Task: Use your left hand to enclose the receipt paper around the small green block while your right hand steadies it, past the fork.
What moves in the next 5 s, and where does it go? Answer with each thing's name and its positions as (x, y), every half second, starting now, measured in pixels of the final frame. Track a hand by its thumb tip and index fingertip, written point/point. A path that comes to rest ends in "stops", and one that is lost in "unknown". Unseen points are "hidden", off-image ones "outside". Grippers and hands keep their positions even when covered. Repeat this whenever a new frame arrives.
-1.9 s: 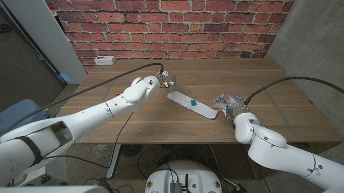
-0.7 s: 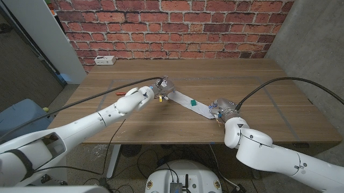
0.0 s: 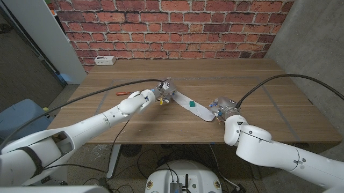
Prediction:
white receipt paper: (193, 106) (192, 106) (193, 104) (195, 100) (196, 99) (196, 99) (197, 98) (198, 98) (200, 98) (202, 98) (203, 99)
small green block: (192, 103) (191, 103) (192, 101) (195, 98) (196, 97) (197, 97) (196, 97) (196, 97) (196, 97) (198, 98) hidden
left robot hand: (169, 101)/(175, 93) (169, 101)/(175, 92) (171, 99)/(176, 91) (175, 93)/(178, 88) (178, 90)/(180, 86) (180, 89)/(183, 84) (184, 87)/(187, 82) (189, 86)/(192, 81) (197, 86)/(200, 82) (206, 87)/(208, 83) (208, 91)/(210, 87)
right robot hand: (212, 111)/(210, 106) (212, 110)/(210, 105) (209, 110)/(206, 106) (206, 113)/(203, 108) (205, 114)/(204, 108) stops

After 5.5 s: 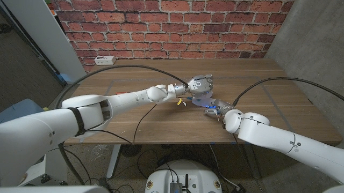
left robot hand: (210, 94)/(212, 90) (210, 97)/(212, 93) (207, 93)/(218, 86) (207, 90)/(213, 84) (206, 89)/(210, 85) (205, 95)/(208, 92) (202, 99)/(205, 97) (201, 101)/(205, 99) (201, 103)/(204, 101) stops
right robot hand: (205, 112)/(206, 107) (205, 113)/(207, 107) (205, 113)/(207, 108) (206, 112)/(209, 106) (211, 105)/(211, 99) (215, 98)/(218, 92) (218, 96)/(223, 90) (220, 95)/(225, 89) stops

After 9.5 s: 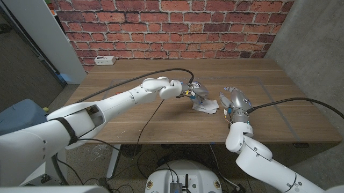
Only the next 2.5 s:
left robot hand: (199, 105)/(205, 100) (200, 105)/(210, 100) (202, 101)/(209, 94) (199, 92)/(206, 83) (196, 83)/(200, 74) (193, 78)/(195, 68)
right robot hand: (220, 93)/(224, 88) (220, 92)/(224, 87) (220, 91)/(224, 86) (220, 87)/(223, 83) (220, 84)/(222, 80) (219, 81)/(221, 78)

